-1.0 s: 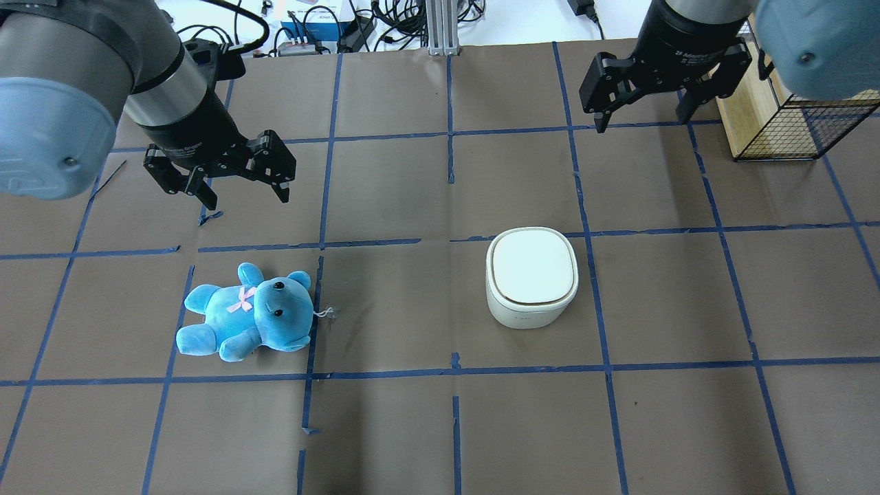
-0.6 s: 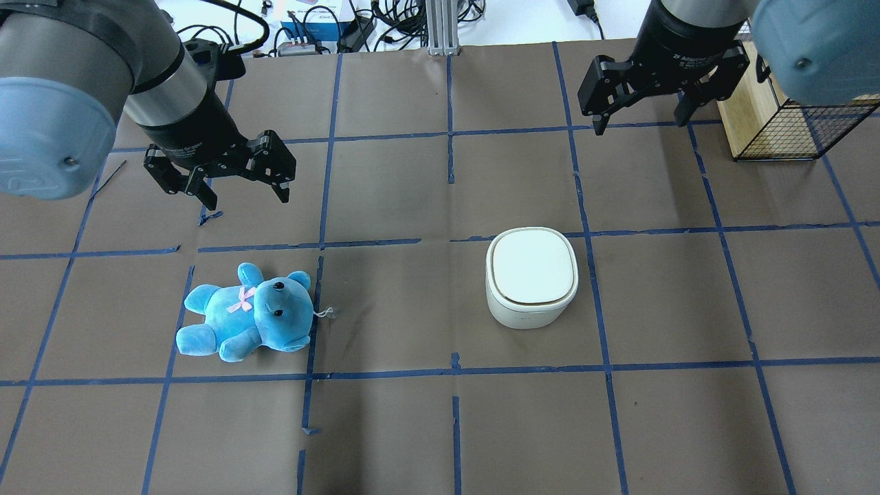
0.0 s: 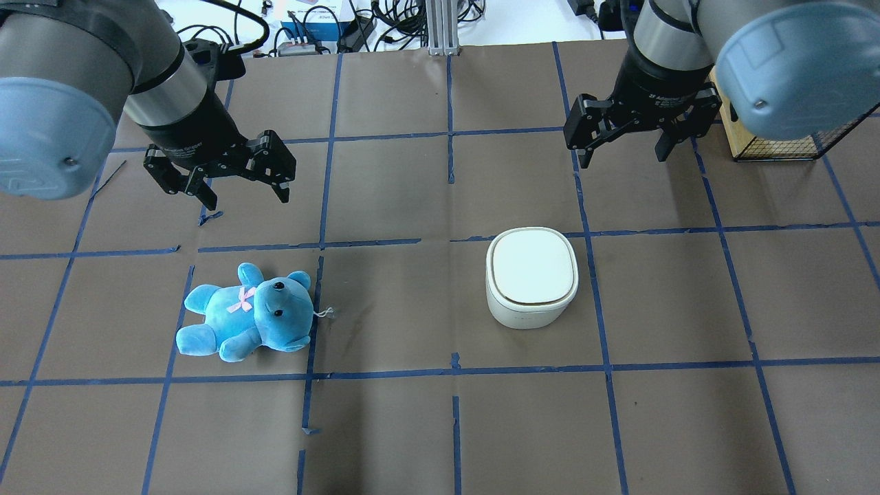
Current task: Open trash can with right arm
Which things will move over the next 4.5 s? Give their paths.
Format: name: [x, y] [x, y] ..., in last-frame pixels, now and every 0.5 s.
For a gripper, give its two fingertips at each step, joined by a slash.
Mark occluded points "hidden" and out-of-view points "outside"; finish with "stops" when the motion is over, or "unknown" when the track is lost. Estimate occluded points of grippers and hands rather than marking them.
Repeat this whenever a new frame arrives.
robot's right gripper: [586, 162]/[657, 155] [565, 200]/[604, 199] [548, 257]/[548, 257] [529, 270]/[529, 270] [529, 274]/[529, 274] [530, 258]/[531, 258] [552, 234]/[552, 234] [590, 189]/[593, 189] [612, 148]/[664, 144] [618, 139]/[692, 131]

